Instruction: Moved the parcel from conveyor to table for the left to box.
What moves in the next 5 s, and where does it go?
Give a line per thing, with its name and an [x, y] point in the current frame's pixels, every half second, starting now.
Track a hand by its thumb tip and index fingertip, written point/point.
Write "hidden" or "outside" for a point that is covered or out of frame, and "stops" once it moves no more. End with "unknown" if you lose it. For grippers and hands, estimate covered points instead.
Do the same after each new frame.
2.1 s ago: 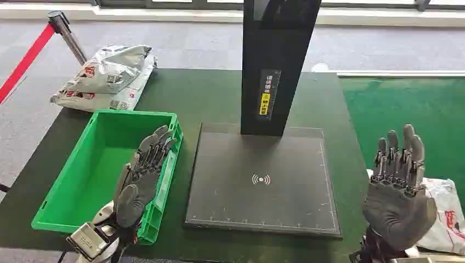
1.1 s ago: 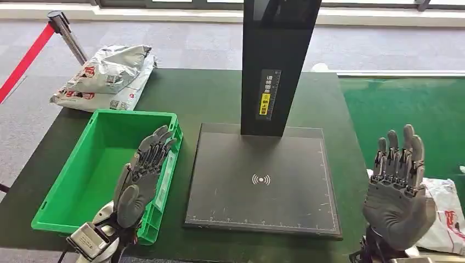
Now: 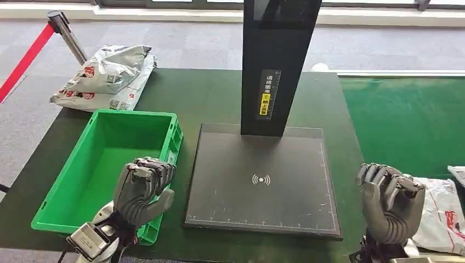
left robot hand: [169, 193]/[151, 188] [166, 163]/[147, 171] [172, 165]/[163, 167] [148, 161]/[132, 148] [116, 156]/[88, 126] [100, 156]/[80, 119] [108, 160]/[87, 120] [124, 159]/[90, 123] [138, 157]/[91, 126] [141, 156]/[94, 125] [144, 156]/[99, 123]
right robot hand: [369, 185]/[388, 202] [326, 171]/[344, 183] [321, 170]/[333, 176] [329, 171]/[340, 177] [341, 173]/[353, 181] [344, 172]/[355, 181] [344, 172]/[355, 181] [345, 171]/[356, 180] [344, 169]/[354, 178] [351, 173]/[359, 178] [398, 204]/[407, 206]

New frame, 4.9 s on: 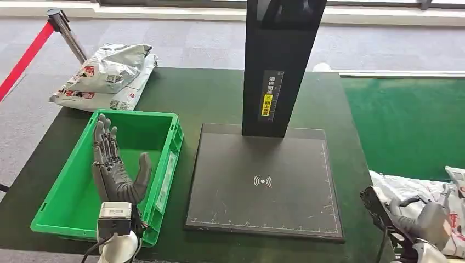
white plastic mailer bag with red and black print: [421, 212] [421, 212] [421, 212] [422, 206] [415, 201] [393, 179] [382, 165] [333, 175] [270, 188] [248, 190] [248, 190]
white plastic mailer bag with red logo: [457, 180] [457, 180] [458, 181] [457, 183] [454, 190] [452, 202] [450, 205] [447, 208] [445, 210] [443, 212] [440, 213]
left robot hand: [145, 155]/[100, 123] [140, 158]/[94, 126] [141, 155]/[95, 123] [145, 154]/[100, 121] [144, 155]/[99, 123] [140, 163]/[95, 131] [141, 163]/[96, 130] [146, 158]/[102, 125] [150, 157]/[108, 124] [156, 163]/[121, 127] [166, 172]/[140, 130]
right robot hand: [394, 201]/[402, 203] [417, 217]/[428, 219] [417, 221]/[426, 218] [422, 228]/[432, 224] [411, 220]/[422, 214] [366, 178]/[379, 175] [361, 165]/[375, 167] [339, 149]/[354, 153] [309, 140]/[320, 141] [318, 147]/[325, 134] [352, 159]/[356, 128]

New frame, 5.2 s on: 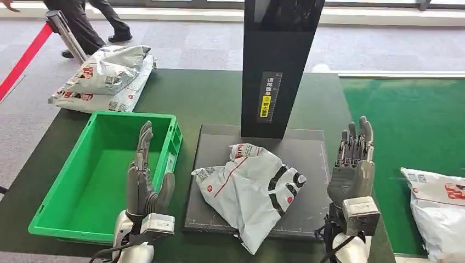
white plastic mailer bag with red and black print: [248, 190] [250, 187] [250, 187] [246, 191] [242, 195] [186, 153] [122, 123] [118, 128] [132, 151] [135, 156] [135, 156]
white plastic mailer bag with red logo: [439, 214] [438, 215] [437, 216] [436, 217] [434, 218] [433, 218] [430, 218] [426, 217] [421, 215] [419, 215] [417, 215]
flat white mailer bag with red logo: hidden hidden [461, 171] [459, 174] [457, 177] [455, 179] [453, 183] [450, 186] [449, 188] stops
left robot hand: [169, 175]/[148, 131] [212, 195]/[215, 160] [237, 207]/[252, 179] [234, 208]/[246, 184] [231, 209]/[240, 188] [188, 177]/[181, 157] [133, 148]/[110, 130] [120, 139]/[96, 126] [113, 135]/[81, 118] [94, 142]/[66, 119] [72, 151]/[52, 123]
right robot hand: [365, 163]/[368, 125] [371, 165]/[401, 120] [375, 167]/[422, 119] [377, 172]/[425, 124] [379, 177]/[429, 129] [386, 180]/[436, 134] [382, 178]/[431, 134] [362, 169]/[407, 130] [329, 158]/[365, 126] [367, 184]/[398, 166] [423, 219]/[450, 218]

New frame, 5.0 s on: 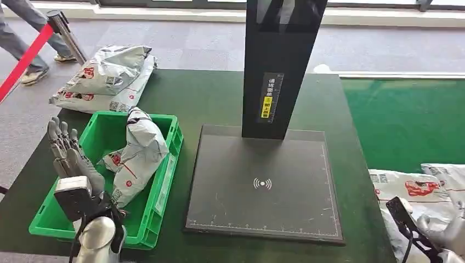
white plastic mailer bag with red logo: [417, 215] [413, 211] [404, 205] [380, 186] [379, 153] [371, 118] [314, 130] [267, 155] [243, 165] [258, 153] [283, 138]
flat white mailer bag with red logo: [448, 190] [446, 193] [443, 197] [440, 202] [439, 204] [437, 206] [434, 208] [432, 209] [429, 210] [425, 210] [420, 210]
left robot hand: [72, 151]/[52, 123] [93, 142]/[58, 117] [107, 137]/[61, 115] [107, 142]/[59, 119] [107, 145]/[59, 120] [121, 137]/[77, 112] [127, 135]/[90, 111] [123, 136]/[96, 111] [113, 139]/[100, 111] [113, 142]/[101, 114] [117, 144]/[106, 118]
right robot hand: [423, 219]/[450, 218] [408, 223]/[432, 217] [391, 222]/[411, 214] [366, 206]/[384, 199] [371, 188]/[394, 180] [363, 156]/[386, 155] [308, 158]/[326, 152] [274, 176]/[288, 167] [262, 187]/[273, 176] [278, 180]/[287, 164] [301, 171]/[312, 152]

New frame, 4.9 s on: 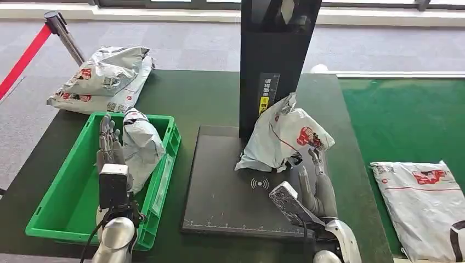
white plastic mailer bag with red logo: [283, 138] [283, 138] [283, 138] [283, 138] [283, 138] [284, 138] [286, 142] [288, 154] [288, 156] stops
flat white mailer bag with red logo: [421, 210] [415, 210] [411, 210] stops
left robot hand: [116, 144]/[105, 118] [123, 144]/[112, 115] [131, 145]/[122, 109] [159, 150]/[152, 110] [248, 155]/[243, 109] [264, 156]/[271, 115] [276, 155]/[293, 120] [292, 173]/[306, 156] [290, 170]/[299, 156] [289, 168]/[291, 155] [289, 164]/[289, 150]
right robot hand: [302, 169]/[313, 150] [353, 189]/[361, 160] [462, 222]/[464, 175] [461, 227]/[464, 180] [450, 185]/[461, 134] [421, 171]/[442, 116] [396, 161]/[411, 104] [361, 145]/[374, 90] [341, 144]/[367, 93] [321, 143]/[361, 96] [310, 141]/[360, 97]

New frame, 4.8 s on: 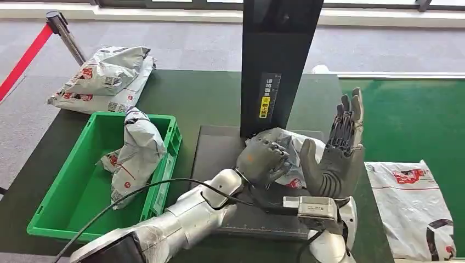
white plastic mailer bag with red logo: [286, 158] [286, 158] [286, 158] [278, 158] [269, 157] [262, 156] [256, 156] [217, 150] [123, 134] [118, 140] [118, 147]
left robot hand: [288, 167]/[287, 155] [290, 160]/[292, 142] [295, 150]/[299, 105] [285, 165]/[289, 131] [275, 179]/[279, 158] [266, 188]/[271, 177] [254, 179]/[257, 165] [198, 166]/[188, 149] [100, 149]/[65, 147] [101, 148]/[73, 147] [117, 151]/[98, 144]
right robot hand: [309, 142]/[357, 98] [312, 139]/[364, 95] [307, 140]/[356, 97] [295, 138]/[338, 92] [283, 137]/[319, 87] [274, 135]/[306, 84] [277, 138]/[314, 90] [282, 151]/[320, 104] [288, 165]/[327, 120] [291, 173]/[329, 127] [288, 176]/[322, 129]

